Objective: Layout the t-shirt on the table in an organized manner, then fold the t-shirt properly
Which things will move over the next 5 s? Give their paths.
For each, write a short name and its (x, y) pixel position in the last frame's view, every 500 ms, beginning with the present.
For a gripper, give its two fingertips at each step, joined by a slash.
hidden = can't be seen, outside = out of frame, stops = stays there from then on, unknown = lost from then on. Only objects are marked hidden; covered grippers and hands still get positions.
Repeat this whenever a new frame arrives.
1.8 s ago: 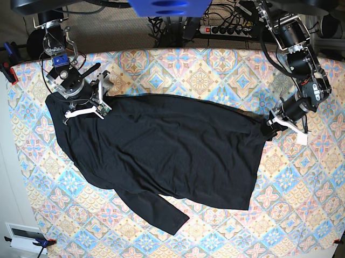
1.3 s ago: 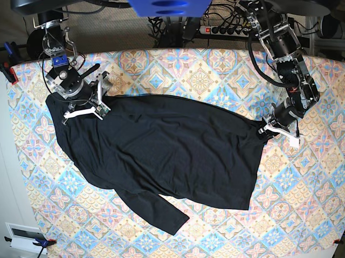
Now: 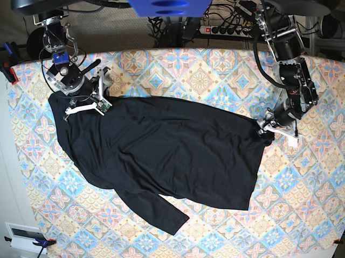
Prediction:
black long-sleeve t-shirt: (163, 153) (166, 151) (167, 151) (168, 150) (168, 151) (168, 149) (167, 147) stops
robot's left gripper: (263, 129)/(253, 136) (255, 129)/(254, 130) (267, 127)/(266, 128) (268, 126)/(268, 126) (268, 126)/(268, 126) (268, 125)/(268, 126) (272, 124)/(271, 125) stops
robot's right gripper: (101, 104)/(95, 111) (85, 104)/(77, 109) (79, 94)/(67, 98) (83, 89)/(71, 93) (92, 90)/(83, 93) (73, 101)/(72, 101) (69, 95)/(64, 97) (113, 81)/(103, 90) (129, 85)/(122, 98) (138, 81)/(132, 94) (134, 91)/(134, 93)

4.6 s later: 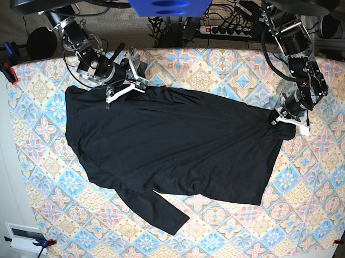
black long-sleeve t-shirt: (166, 146) (166, 146) (166, 147) (168, 152) (168, 152) (168, 152) (169, 152) (170, 153) stops
robot's left gripper: (273, 124)/(272, 124) (271, 125)/(270, 125) (271, 124)/(271, 125) (271, 124)/(270, 125) (270, 124)/(269, 124) (270, 124)/(269, 125) (270, 124)/(269, 125) (270, 124)/(269, 125) (270, 124)/(269, 125) (269, 128)/(268, 128) (271, 131)/(270, 132)
robot's right gripper: (138, 81)/(132, 94) (134, 91)/(134, 92) (135, 103)/(135, 104) (121, 133)/(121, 134) (116, 131)/(111, 139) (110, 106)/(104, 114) (105, 99)/(102, 102) (88, 119)/(87, 120) (88, 119)/(85, 121) (67, 108)/(60, 112) (65, 101)/(58, 102)

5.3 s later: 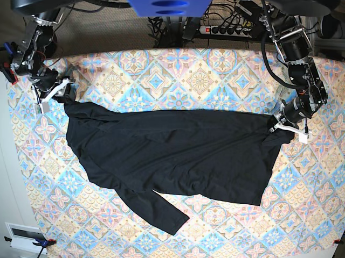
black long-sleeve t-shirt: (171, 155) (171, 155) (171, 155) (171, 155) (171, 155) (173, 152) (176, 148) (178, 134) (181, 122) (180, 117) (178, 116)
robot's left gripper: (271, 131)/(270, 132) (271, 130)/(270, 131) (271, 130)/(270, 131) (270, 130)/(270, 131) (270, 130)/(270, 130) (270, 130)/(269, 130) (281, 124)/(280, 124) (286, 102)/(285, 102) (295, 78)/(295, 79) (295, 75)/(289, 77) (304, 100)/(297, 104)
robot's right gripper: (74, 97)/(67, 98) (75, 99)/(67, 102) (81, 107)/(71, 106) (84, 102)/(75, 99) (88, 117)/(81, 113) (84, 116)/(83, 116) (79, 98)/(78, 98) (74, 80)/(74, 80) (76, 66)/(76, 66) (75, 63)/(73, 62) (66, 63)/(62, 62)

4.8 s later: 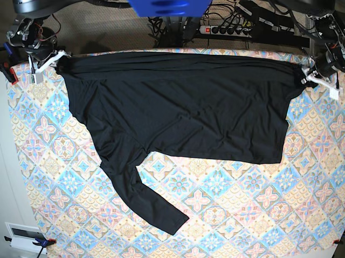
robot's left gripper: (302, 84)/(295, 88) (303, 120)/(296, 124) (294, 132)/(286, 136) (293, 154)/(285, 160) (283, 154)/(274, 158) (276, 155)/(267, 158) (289, 155)/(280, 160) (279, 149)/(270, 153) (262, 150)/(261, 151) (269, 157)/(268, 157) (286, 156)/(285, 157)
robot's right gripper: (69, 65)/(66, 65) (62, 66)/(56, 66) (54, 64)/(46, 64) (67, 106)/(59, 108) (69, 119)/(61, 121) (70, 118)/(61, 120) (70, 118)/(61, 120) (70, 118)/(61, 120) (84, 115)/(76, 118) (87, 133)/(78, 136) (98, 130)/(89, 133)

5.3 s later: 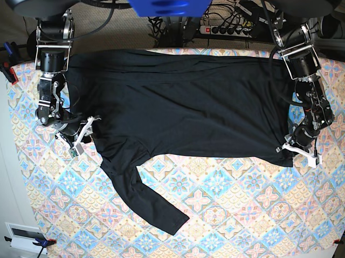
black long-sleeve t-shirt: (177, 115) (179, 116) (181, 117) (183, 109) (180, 105) (179, 104) (179, 104) (179, 104) (179, 104) (180, 103) (183, 99)
robot's left gripper: (286, 157)/(285, 158) (286, 158)/(285, 158) (295, 151)/(294, 152) (308, 135)/(307, 135) (304, 115)/(303, 115) (298, 100)/(296, 100) (310, 110)/(305, 113) (308, 118)/(304, 122) (308, 117)/(303, 121) (308, 117)/(303, 121) (305, 115)/(300, 119)
robot's right gripper: (98, 130)/(90, 132) (96, 129)/(96, 129) (94, 137)/(94, 137) (84, 113)/(84, 113) (81, 96)/(80, 96) (78, 87)/(75, 89) (85, 118)/(77, 123) (114, 155)/(106, 160) (126, 152)/(116, 156) (121, 151)/(121, 151) (140, 137)/(140, 137)

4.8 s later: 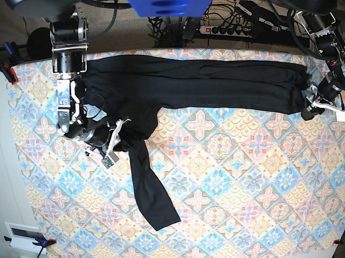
black long-sleeve t-shirt: (181, 102) (185, 95) (185, 95) (185, 95) (185, 95) (187, 93) (191, 88) (189, 84) stops
robot's left gripper: (308, 116)/(303, 120) (297, 114)/(291, 118) (274, 137)/(267, 139) (202, 157)/(194, 154) (173, 152)/(165, 149) (173, 157)/(172, 156) (241, 152)/(241, 152) (298, 114)/(298, 114) (291, 86)/(285, 86) (318, 94)/(309, 96) (311, 95)/(302, 99)
robot's right gripper: (127, 143)/(127, 143) (170, 99)/(170, 100) (169, 60)/(167, 67) (152, 84)/(148, 92) (151, 86)/(147, 93) (146, 90)/(142, 98) (146, 91)/(142, 98) (147, 90)/(143, 97) (148, 90)/(143, 97) (148, 90)/(144, 98) (148, 93)/(144, 100)

